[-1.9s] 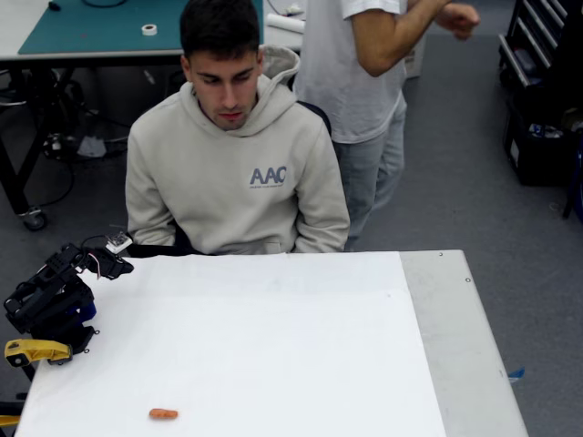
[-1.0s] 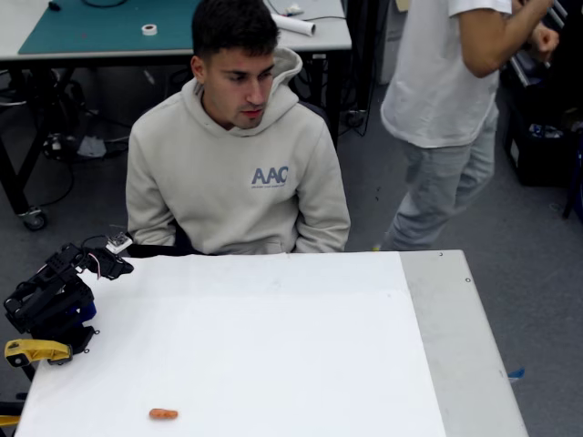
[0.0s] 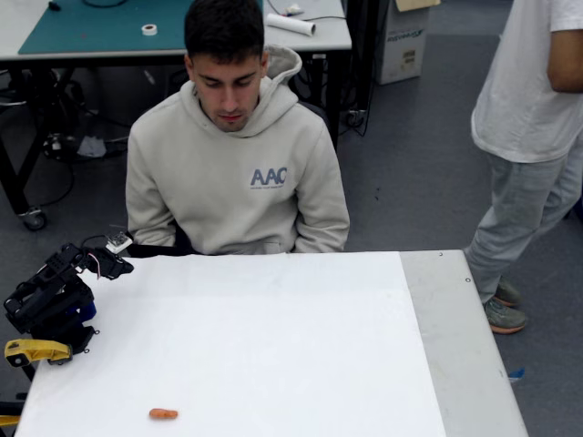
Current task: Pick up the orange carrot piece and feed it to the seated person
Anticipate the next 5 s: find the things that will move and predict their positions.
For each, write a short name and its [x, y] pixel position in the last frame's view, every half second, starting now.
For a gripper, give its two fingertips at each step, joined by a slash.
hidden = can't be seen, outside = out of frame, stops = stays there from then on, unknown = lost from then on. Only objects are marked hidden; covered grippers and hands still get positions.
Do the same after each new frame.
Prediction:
gripper: [134, 269]/[134, 269] [134, 269]/[134, 269] [134, 269]/[134, 269] [134, 269]/[134, 269] [140, 261]/[140, 261] [165, 274]/[165, 274] [174, 307]/[174, 307] [168, 332]/[168, 332] [188, 352]/[188, 352] [177, 387]/[177, 387] [158, 405]/[158, 405]

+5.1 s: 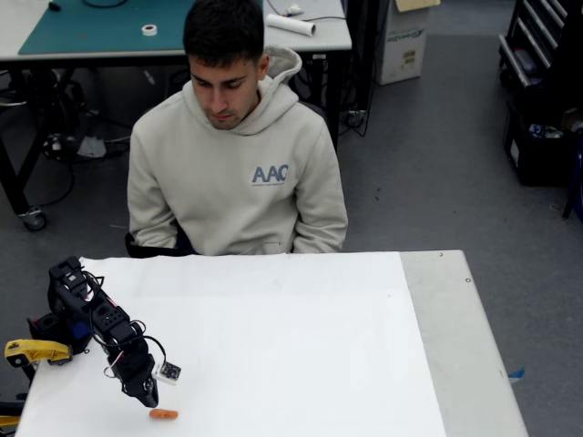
orange carrot piece: [163, 414] [163, 414] [163, 414] [163, 414] [165, 411] [178, 375] [194, 332] [195, 280] [186, 221] [178, 162] [185, 147]
gripper: [158, 405]/[158, 405] [163, 402]/[158, 414] [164, 405]/[158, 421] [161, 410]/[156, 425] [161, 409]/[159, 415] [173, 399]/[172, 404] [196, 342]/[194, 347] [207, 257]/[207, 261] [198, 204]/[200, 206] [183, 171]/[185, 170] [191, 153]/[192, 149]

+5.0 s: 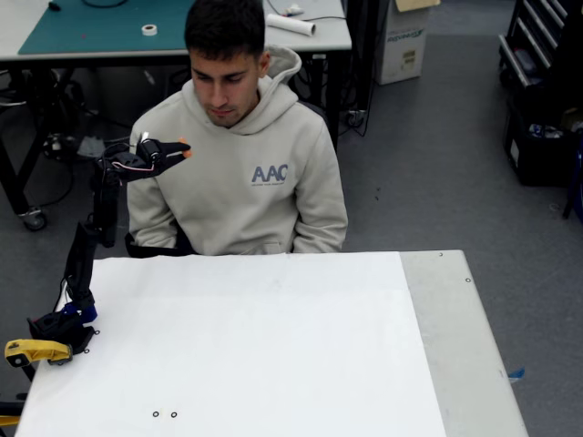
orange carrot piece: [185, 147] [200, 131] [206, 125] [210, 125] [211, 127] [211, 128] [210, 127] [210, 125] [213, 122] stops
gripper: [191, 153]/[192, 149] [209, 134]/[208, 131] [221, 130]/[220, 128] [217, 126]/[216, 123] [217, 126]/[216, 124] [219, 127]/[217, 125] [217, 126]/[216, 124] [219, 127]/[215, 118] [228, 134]/[224, 125] [237, 141]/[232, 133] [236, 142]/[235, 142]

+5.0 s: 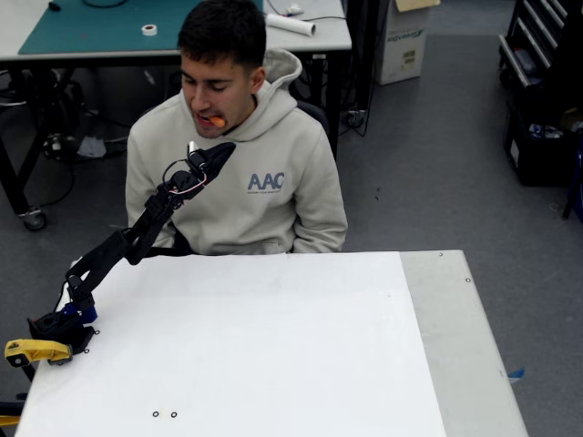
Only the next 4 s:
gripper: [236, 142]/[235, 142] [241, 148]/[241, 148] [223, 139]/[223, 139] [184, 141]/[184, 141] [154, 175]/[154, 175] [149, 212]/[149, 212] [155, 232]/[155, 232] [150, 258]/[150, 258] [136, 278]/[136, 278]

